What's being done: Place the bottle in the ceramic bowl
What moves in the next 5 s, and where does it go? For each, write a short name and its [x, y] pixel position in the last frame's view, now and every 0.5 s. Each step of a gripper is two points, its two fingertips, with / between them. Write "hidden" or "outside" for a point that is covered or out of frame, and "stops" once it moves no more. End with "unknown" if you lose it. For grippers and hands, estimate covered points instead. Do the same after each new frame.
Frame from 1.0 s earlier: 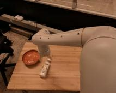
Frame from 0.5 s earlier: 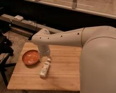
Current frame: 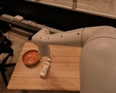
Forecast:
white labeled bottle: [45, 69] [45, 69] [45, 69] [45, 69] [45, 69] [45, 69] [45, 69] [45, 69] [45, 67] [40, 62] [34, 57]
robot's right gripper: [41, 61]/[52, 60] [41, 61]/[52, 60] [41, 61]/[52, 60] [41, 61]/[52, 60] [41, 64]/[51, 64] [39, 66]/[49, 65] [41, 66]/[51, 65] [43, 67]/[50, 67] [46, 66]/[47, 66] [42, 59]/[43, 59] [34, 56]/[35, 56]

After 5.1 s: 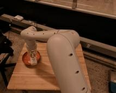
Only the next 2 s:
white labeled bottle: [33, 56] [31, 54] [30, 54] [31, 54] [31, 55]
robot's right gripper: [33, 55]/[34, 55] [29, 53]/[33, 52] [25, 54]/[33, 52] stops

